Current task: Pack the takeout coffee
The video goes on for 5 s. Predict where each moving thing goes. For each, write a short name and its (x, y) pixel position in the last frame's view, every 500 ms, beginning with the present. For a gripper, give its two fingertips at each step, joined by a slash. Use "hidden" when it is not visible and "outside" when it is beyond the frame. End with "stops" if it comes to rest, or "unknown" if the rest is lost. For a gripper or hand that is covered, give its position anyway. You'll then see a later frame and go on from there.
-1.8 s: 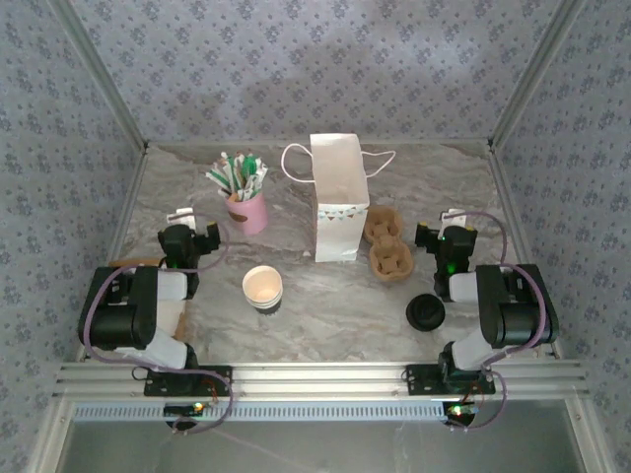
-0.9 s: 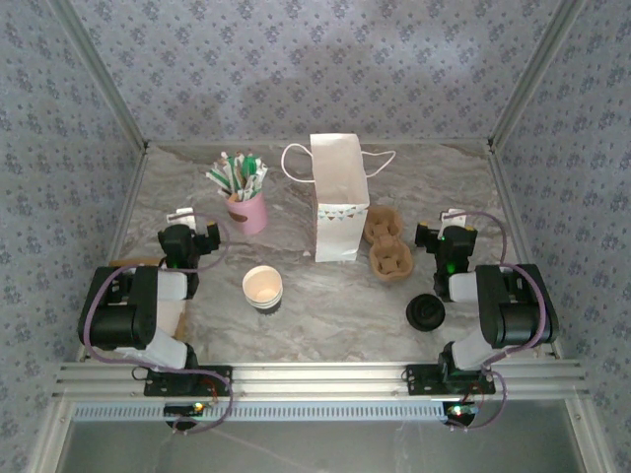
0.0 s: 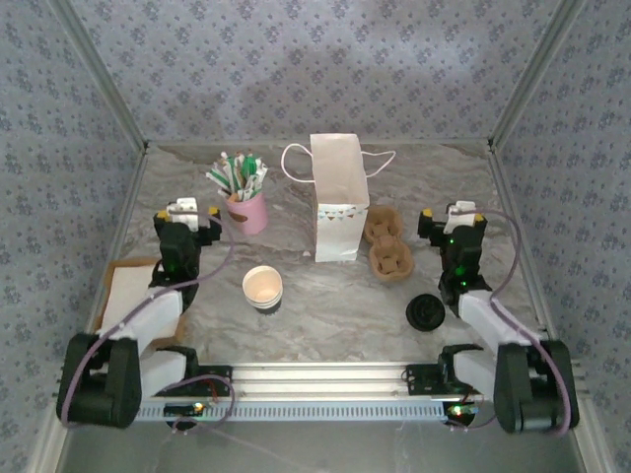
single paper coffee cup: (263, 288) (263, 288) (263, 288) (263, 288) (263, 288) (263, 288) (263, 288) (260, 291) (259, 287) (258, 282) (257, 277)
stack of paper cups: (263, 293) (263, 293) (263, 293) (263, 293) (263, 293) (263, 293) (263, 293) (261, 295) (260, 291) (259, 286) (258, 281)
robot's left gripper: (171, 211)/(209, 209) (150, 212)/(186, 198) (157, 253)/(187, 237) (195, 272)/(218, 251) (206, 273)/(226, 258) (210, 271)/(229, 258) stops
robot's right gripper: (430, 211)/(468, 214) (444, 211)/(483, 219) (415, 236)/(440, 243) (360, 264)/(381, 263) (292, 268)/(313, 259) (276, 272)/(288, 266) (274, 278)/(283, 273) (275, 276)/(278, 274) (275, 273)/(276, 273) (275, 267)/(275, 266) (271, 263)/(272, 262)

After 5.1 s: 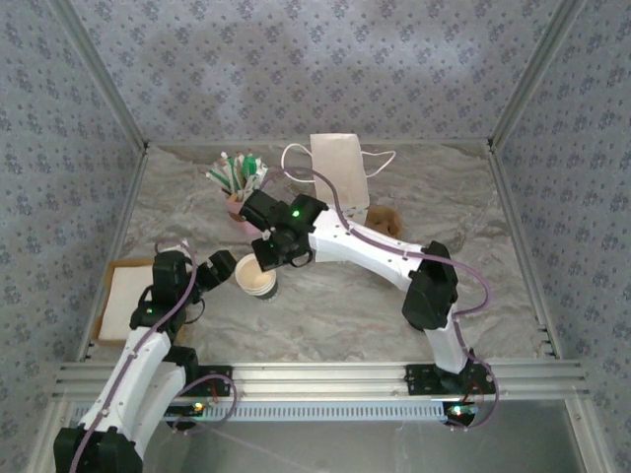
single paper coffee cup: (256, 276) (261, 276) (261, 276) (261, 277) (262, 275) (263, 273) (262, 273) (260, 271) (258, 260) (272, 247) (307, 282)
robot's left gripper: (211, 270)/(230, 256) (211, 270)/(230, 256) (211, 270)/(230, 256) (211, 270)/(230, 256) (212, 271)/(232, 257) (220, 283)/(237, 270) (232, 290)/(244, 277) (234, 292)/(245, 279) (230, 295)/(243, 282) (220, 284)/(239, 269) (227, 274)/(250, 264)
robot's right gripper: (271, 261)/(272, 261) (275, 262)/(282, 260) (272, 263)/(281, 261) (274, 264)/(280, 262) (278, 264)/(279, 264) (280, 260)/(280, 260) (278, 261)/(279, 260) (276, 260)/(277, 260) (272, 249)/(273, 249) (293, 233)/(294, 233) (343, 285)/(343, 285)

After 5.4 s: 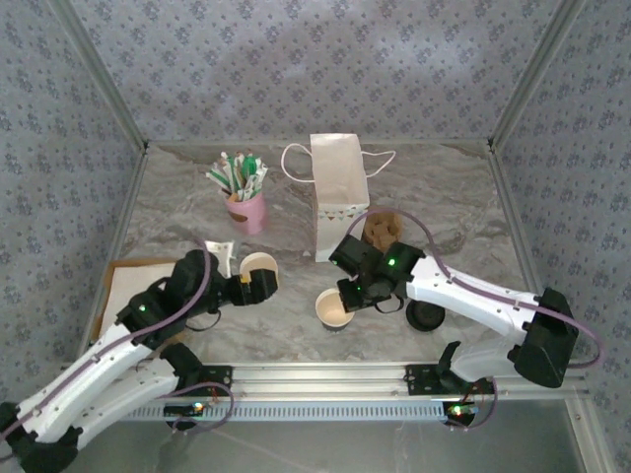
robot's left gripper: (248, 279)/(276, 277) (267, 276)/(299, 279) (303, 259)/(336, 272) (347, 269)/(373, 294) (342, 276)/(365, 304) stops
robot's right gripper: (351, 300)/(352, 300) (345, 299)/(362, 295) (383, 283)/(424, 287) (422, 296)/(459, 314) (415, 299)/(447, 320) (417, 302)/(444, 323) (413, 300)/(440, 321) (414, 301)/(441, 323) (416, 304)/(440, 323) stops

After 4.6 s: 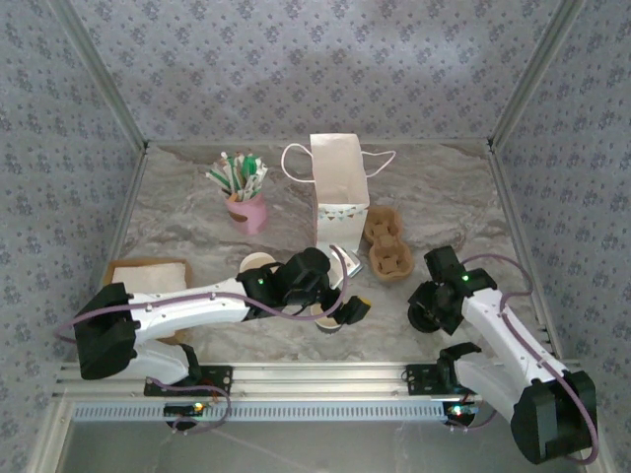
robot's left gripper: (345, 276)/(368, 303) (345, 275)/(368, 303) (346, 278)/(368, 305) (347, 281)/(368, 306) (355, 287)/(366, 298) (370, 280)/(378, 285) (380, 280)/(387, 284) (385, 291)/(393, 295) (389, 300)/(397, 305) (392, 302)/(401, 308) (392, 305)/(401, 309)
robot's right gripper: (418, 305)/(440, 323) (422, 303)/(445, 320) (413, 306)/(436, 319) (405, 298)/(429, 310) (407, 302)/(433, 314) (410, 304)/(435, 317) (413, 298)/(435, 315) (411, 297)/(431, 314) stops

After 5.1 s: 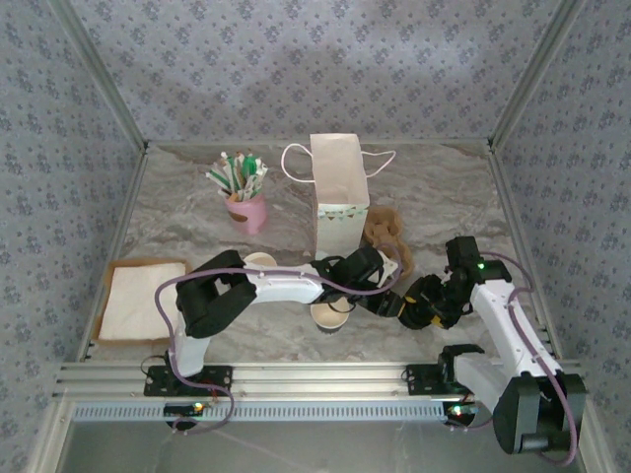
single black lid: (421, 306) (421, 307) (421, 310) (426, 302) (426, 289) (389, 284) (364, 288) (348, 297) (332, 307) stops
robot's left gripper: (392, 305)/(401, 310) (390, 306)/(399, 311) (388, 309)/(397, 313) (387, 302)/(400, 308) (373, 261)/(396, 278) (303, 236)/(333, 252) (253, 244)/(285, 257) (258, 249)/(286, 268) (243, 248)/(272, 266) (237, 247)/(266, 264) (237, 247)/(267, 264)
robot's right gripper: (411, 300)/(430, 318) (410, 301)/(429, 318) (412, 304)/(431, 322) (419, 294)/(439, 311) (417, 283)/(439, 298) (383, 280)/(408, 286) (337, 284)/(363, 283) (319, 303)/(345, 296) (319, 312)/(345, 303) stops

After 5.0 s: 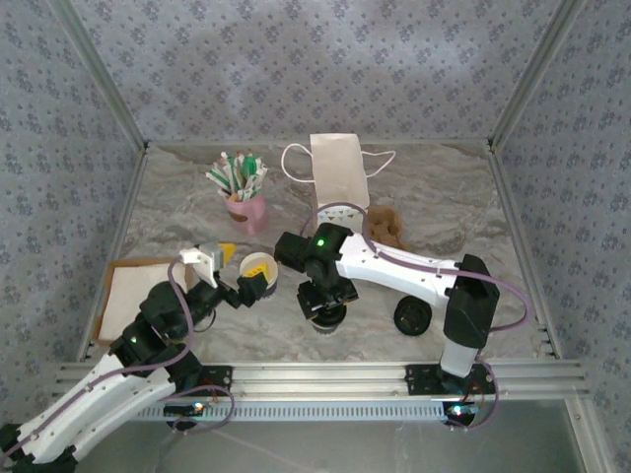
single paper coffee cup: (325, 312) (325, 312) (325, 312) (325, 312) (324, 312) (324, 312) (324, 312) (327, 312) (337, 312) (343, 310) (343, 310)
single black lid: (327, 308) (327, 308) (325, 307) (324, 308) (323, 309) (324, 309) (324, 309) (327, 310) (337, 310) (344, 307) (344, 307)
robot's right gripper: (316, 313)/(342, 303) (316, 314)/(342, 303) (314, 312)/(340, 302) (313, 314)/(338, 304) (313, 315)/(338, 304) (314, 315)/(339, 304) (315, 316)/(340, 305) (315, 317)/(340, 306) (329, 315)/(355, 305) (332, 314)/(361, 303) (333, 314)/(365, 302)

